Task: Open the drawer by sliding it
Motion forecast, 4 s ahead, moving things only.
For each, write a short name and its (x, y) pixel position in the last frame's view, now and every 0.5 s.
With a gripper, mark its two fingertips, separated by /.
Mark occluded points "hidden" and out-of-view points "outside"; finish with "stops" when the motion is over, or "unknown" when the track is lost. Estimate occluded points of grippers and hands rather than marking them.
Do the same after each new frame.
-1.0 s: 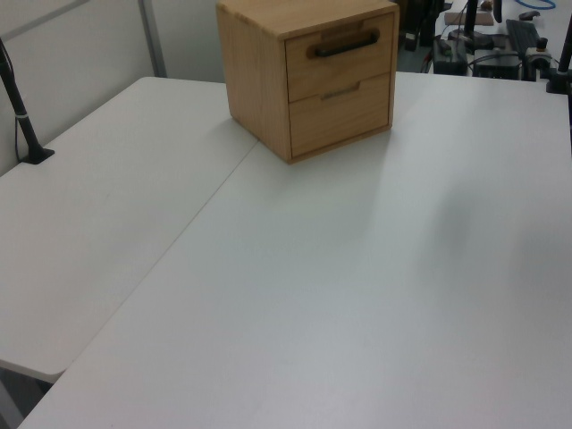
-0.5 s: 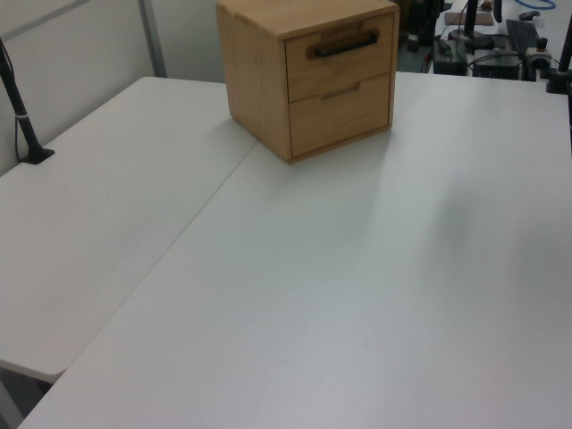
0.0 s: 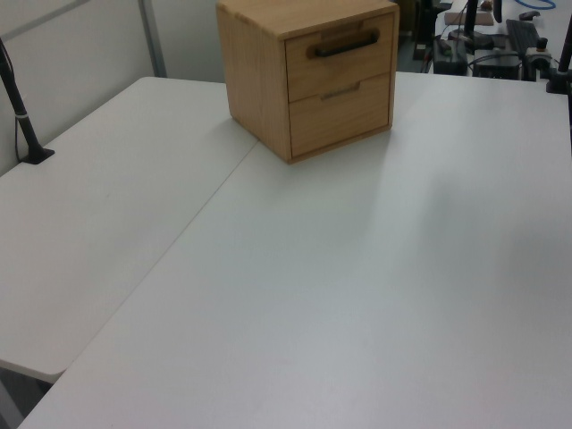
wooden drawer with black handle: (327, 51) (327, 51) (327, 51) (327, 51) (334, 55) (351, 64) (364, 71) stops
black robot gripper: (418, 59)/(416, 38) (376, 56)/(362, 26) (355, 59)/(345, 35) (354, 57)/(345, 47) (364, 60)/(354, 56) (381, 65)/(372, 62) (398, 76)/(389, 61) (419, 84)/(414, 57) (434, 83)/(433, 58)

